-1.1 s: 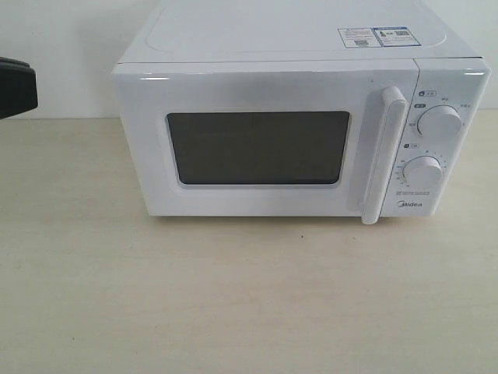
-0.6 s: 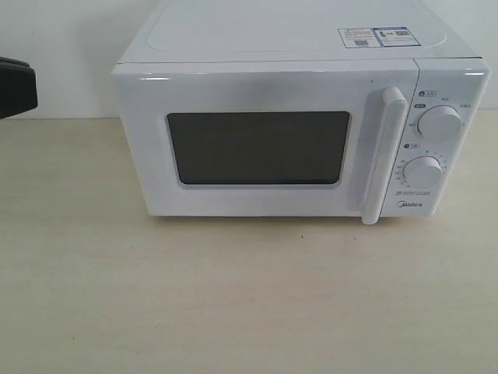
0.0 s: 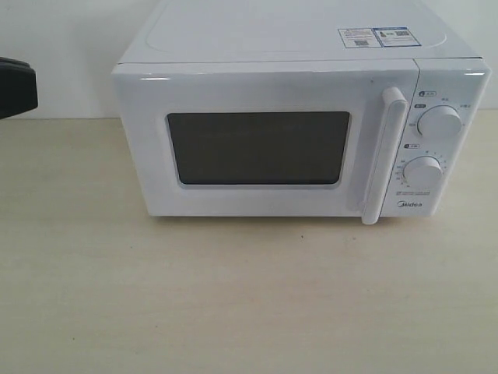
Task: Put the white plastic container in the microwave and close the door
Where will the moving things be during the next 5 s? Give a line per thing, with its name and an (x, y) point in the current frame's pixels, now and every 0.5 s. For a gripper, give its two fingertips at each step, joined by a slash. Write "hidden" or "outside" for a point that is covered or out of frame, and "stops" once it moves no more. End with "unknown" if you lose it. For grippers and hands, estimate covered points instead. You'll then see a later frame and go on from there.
robot's left gripper: (42, 86)/(44, 88) (42, 86)/(44, 88) (42, 86)/(44, 88) (42, 86)/(44, 88) (41, 85)/(43, 88) (41, 85)/(43, 88) (41, 84)/(43, 86) outside outside outside outside

